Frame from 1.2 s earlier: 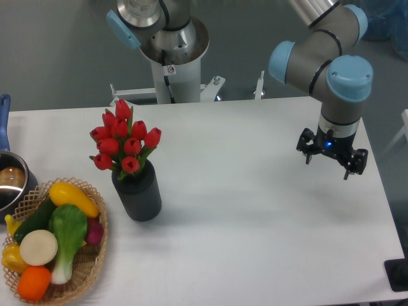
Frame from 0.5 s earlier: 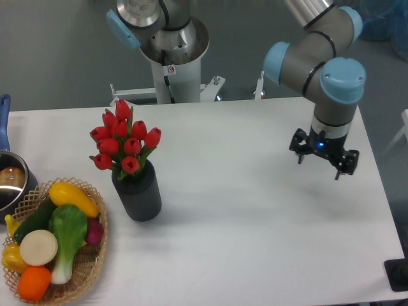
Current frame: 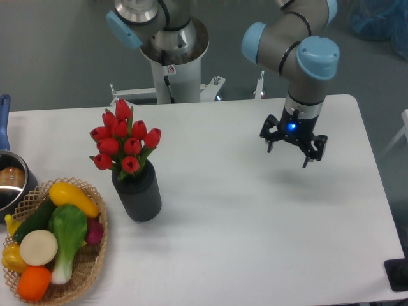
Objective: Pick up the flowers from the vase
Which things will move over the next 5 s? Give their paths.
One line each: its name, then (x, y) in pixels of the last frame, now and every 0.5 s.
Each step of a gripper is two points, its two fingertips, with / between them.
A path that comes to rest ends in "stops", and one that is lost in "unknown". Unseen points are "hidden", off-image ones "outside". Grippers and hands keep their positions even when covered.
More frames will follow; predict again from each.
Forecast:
red tulip bouquet: (126, 147) (126, 147) (126, 147) (126, 147) (126, 147) (126, 147) (125, 147) (124, 148) (121, 150) (116, 154) (117, 146)
dark ribbed cylindrical vase: (137, 191) (137, 191) (137, 191) (137, 191) (137, 191) (137, 191) (137, 191) (137, 191) (134, 189) (128, 184) (128, 188)
gripper: (302, 163)/(269, 149) (278, 177)/(246, 160) (244, 171)/(215, 153) (208, 157)/(179, 137) (189, 156)/(162, 134) (169, 161)/(146, 136) (153, 164)/(131, 137) (142, 171)/(121, 142) (123, 166)/(117, 157) (123, 161)/(123, 161) (122, 153)/(121, 153)

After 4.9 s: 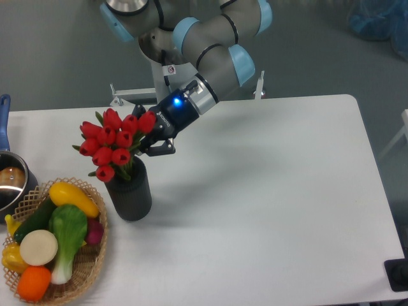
red tulip bouquet: (117, 148) (119, 133) (125, 121) (133, 113) (143, 105) (160, 100) (199, 107) (257, 134) (298, 147) (305, 158) (297, 168)
gripper: (122, 155)/(122, 154) (121, 144)/(120, 143) (126, 134)/(126, 133) (131, 130)/(130, 129) (144, 120)/(143, 119) (154, 115)/(154, 114) (201, 127)/(201, 127) (261, 143)/(261, 143) (305, 145)/(305, 145) (313, 154)/(312, 154) (303, 155)/(303, 155)

